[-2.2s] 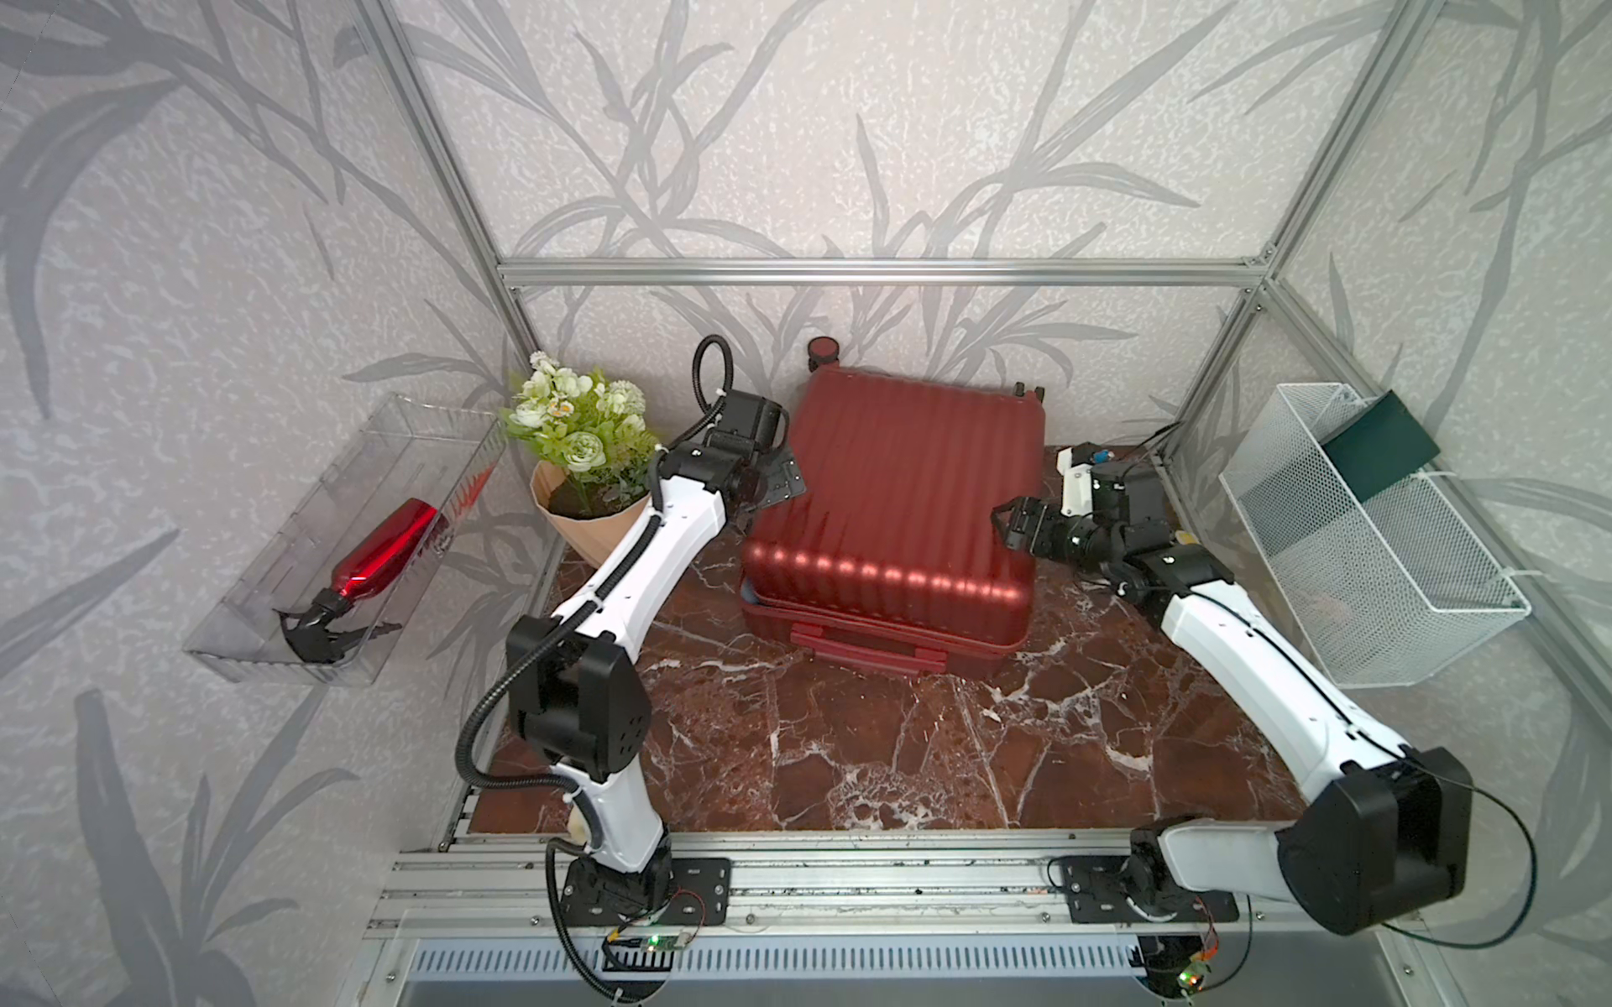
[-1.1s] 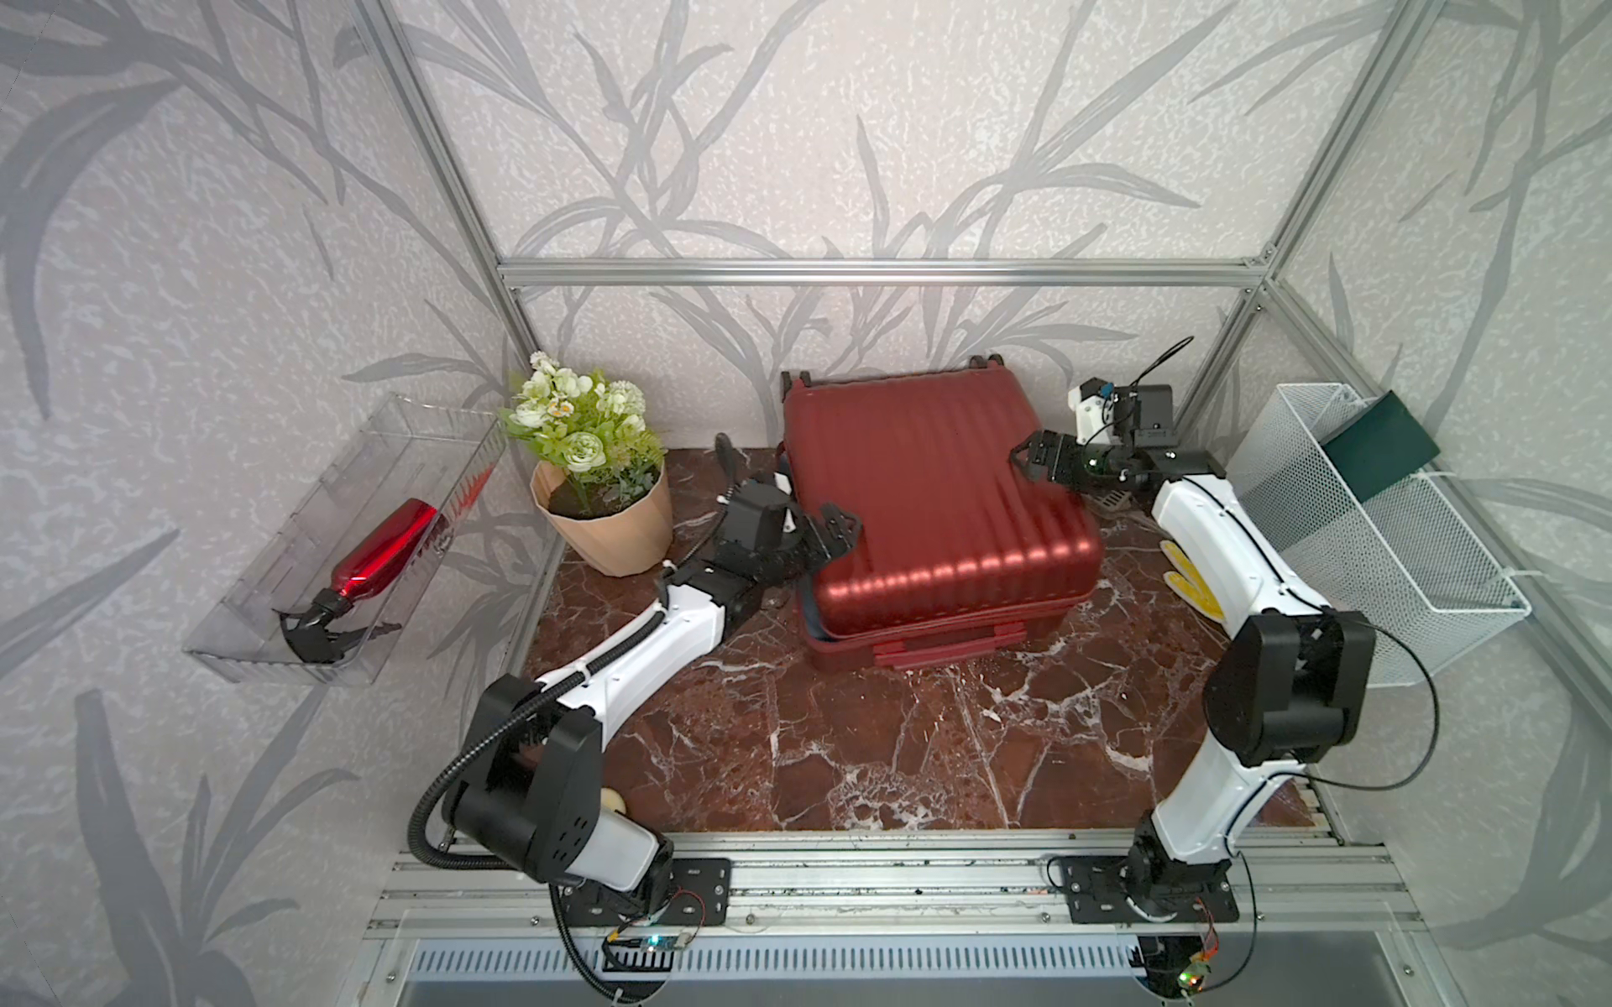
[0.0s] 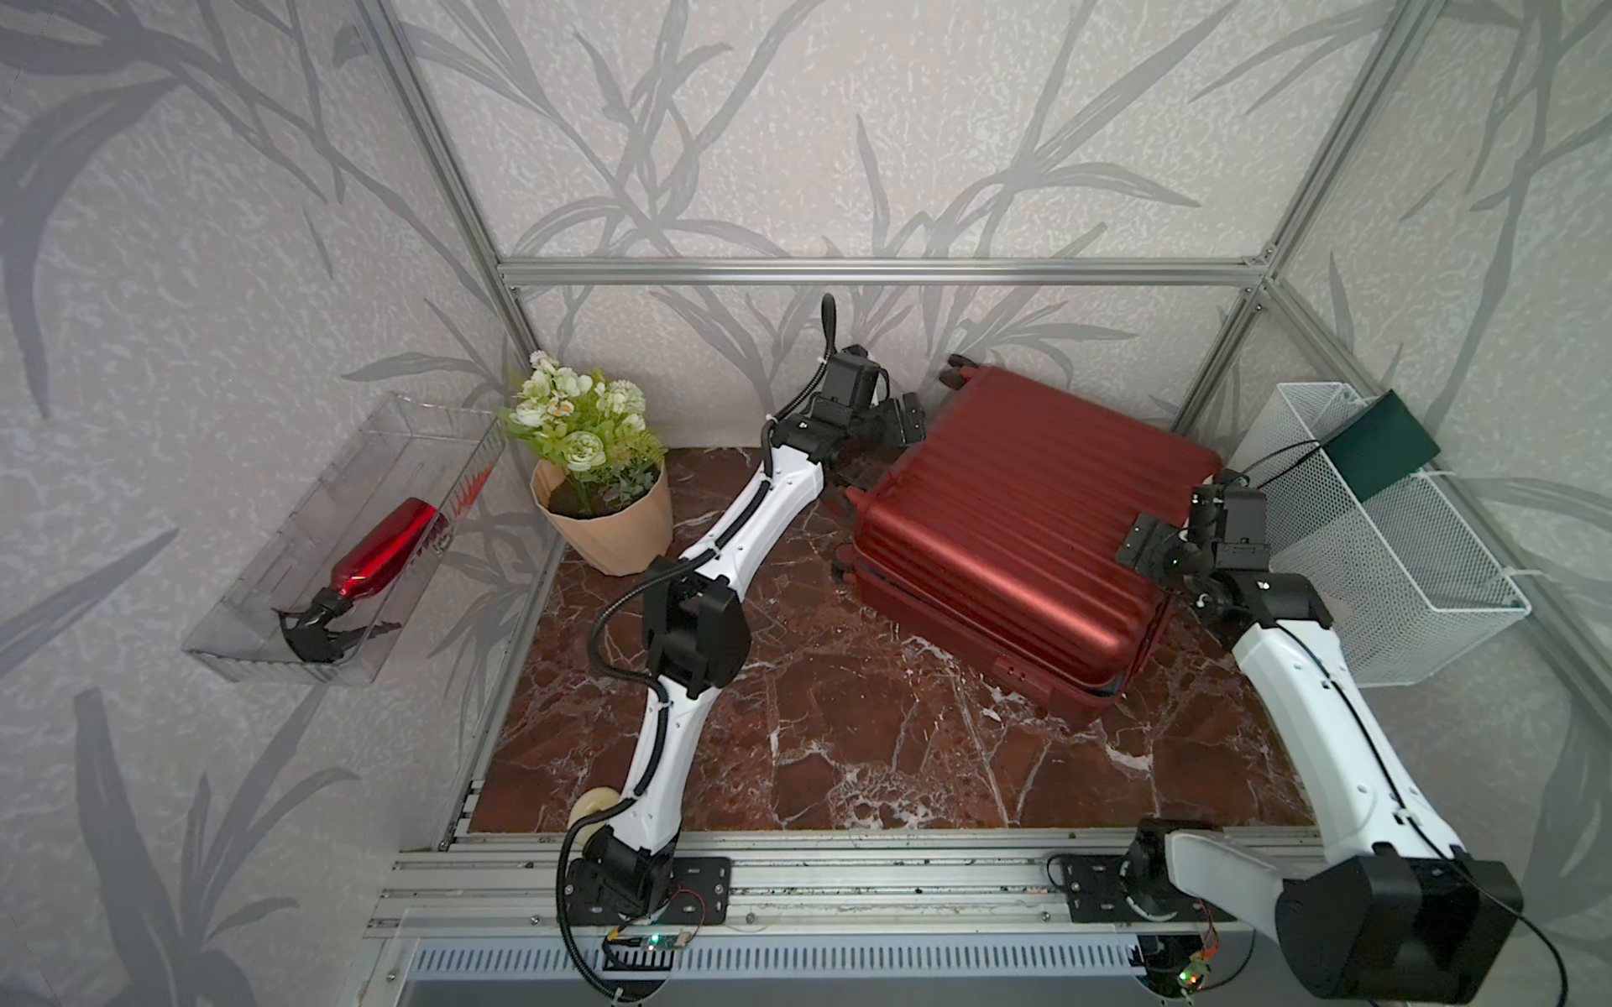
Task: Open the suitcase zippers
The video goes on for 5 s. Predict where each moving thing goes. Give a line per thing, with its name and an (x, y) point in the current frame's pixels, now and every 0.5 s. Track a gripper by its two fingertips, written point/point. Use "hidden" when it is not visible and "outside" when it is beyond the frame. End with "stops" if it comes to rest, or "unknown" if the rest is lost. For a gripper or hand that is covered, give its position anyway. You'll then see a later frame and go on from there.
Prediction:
red hard-shell suitcase: (1025, 536) (987, 538) (924, 544) stops
left gripper: (922, 410)/(917, 436) (890, 470)/(885, 493) (825, 492)/(824, 520) (753, 566)/(764, 594) (765, 576)/(767, 596) (761, 569)/(761, 590) (740, 433)/(751, 458) (751, 445)/(766, 467) (742, 541)/(749, 558) (751, 536)/(753, 554) (752, 529)/(755, 547)
right gripper: (1131, 526)/(1121, 554) (1091, 518)/(1087, 542) (1024, 530)/(1031, 556) (1021, 592)/(1034, 625) (1028, 616)/(1041, 651) (1028, 626)/(1043, 661) (1061, 648)/(1085, 688) (1016, 662)/(1036, 695) (1007, 648)/(1027, 680) (1004, 655)/(1022, 685) (998, 657)/(1018, 686)

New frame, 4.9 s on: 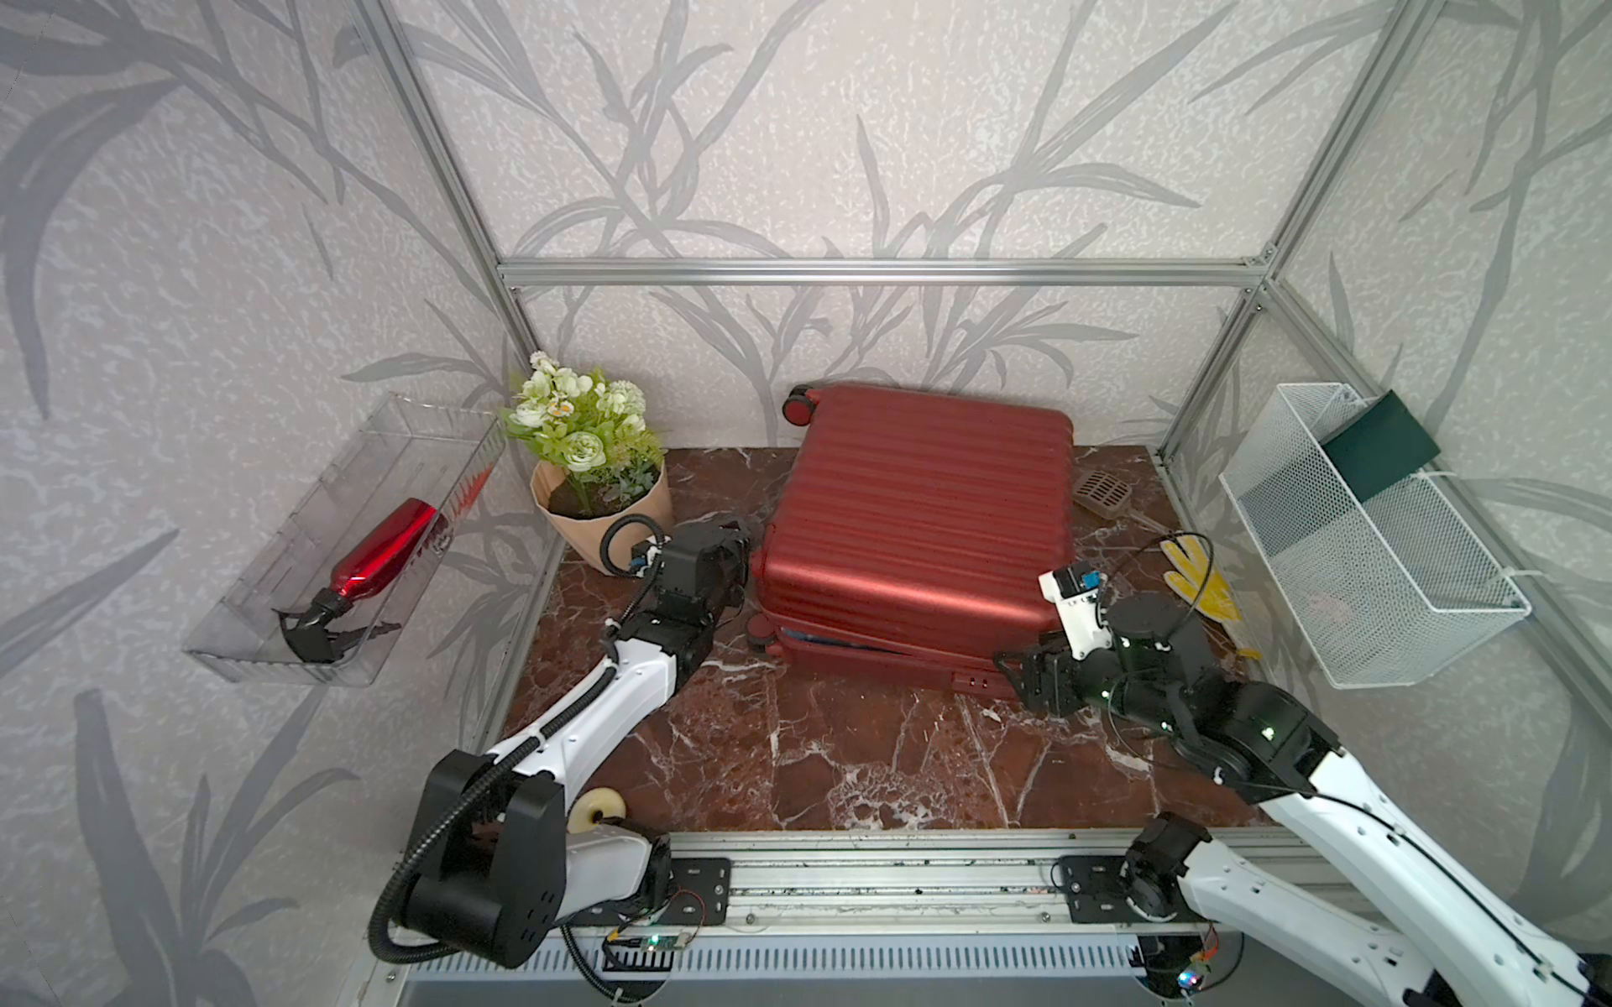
red hard-shell suitcase: (919, 541) (920, 534) (922, 526) (927, 515) (941, 471) (947, 452) stops
left gripper: (753, 534)/(756, 551) (749, 493)/(754, 512) (751, 440)/(756, 461) (742, 419)/(750, 440) (689, 377)/(711, 388) (720, 425)/(739, 437) (807, 534)/(811, 552) (870, 618)/(864, 641) (878, 607)/(873, 633) (810, 554)/(810, 580) (730, 561)/(731, 580)
right gripper: (995, 660)/(1015, 687) (1000, 649)/(1021, 682) (943, 650)/(955, 670) (909, 554)/(926, 563) (920, 417)/(936, 430) (937, 369)/(952, 390) (959, 381)/(972, 411) (979, 364)/(987, 398) (988, 341)/(991, 375) (1033, 458)/(1039, 487) (1075, 577)/(1078, 598)

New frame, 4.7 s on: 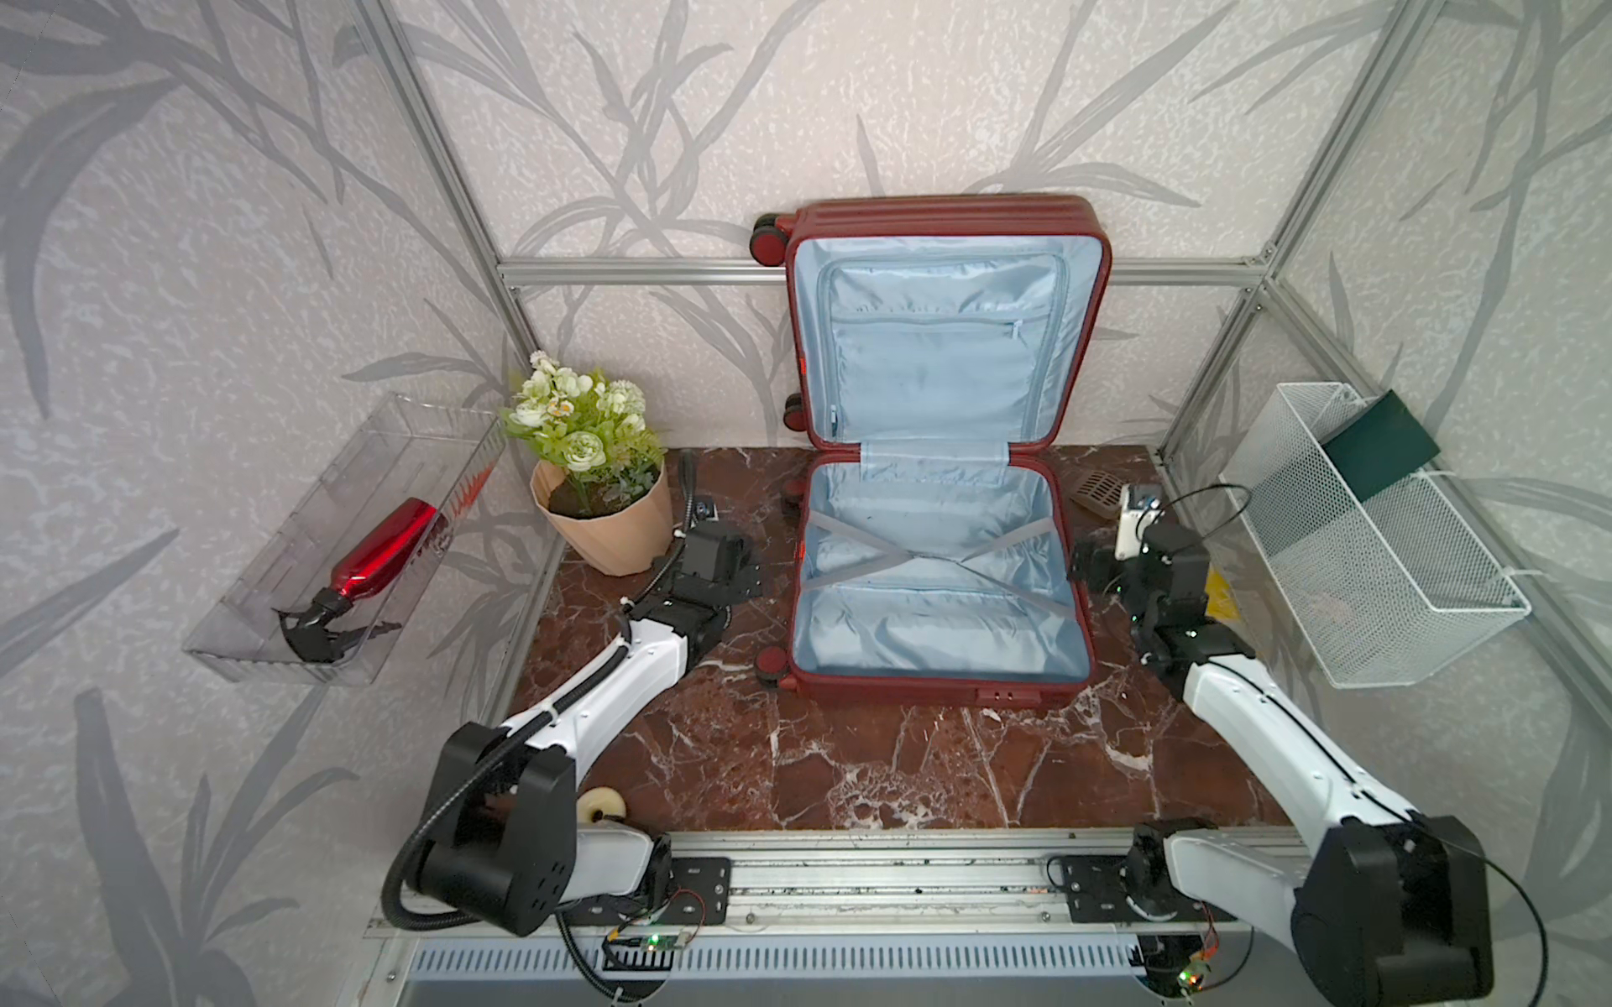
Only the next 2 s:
left gripper: (756, 561)/(756, 582) (713, 561)/(715, 579) (713, 579)/(715, 597) (710, 622)/(713, 639) (708, 608)/(710, 628)
right gripper: (1081, 554)/(1086, 577) (1071, 592)/(1073, 612) (1058, 589)/(1068, 609) stops

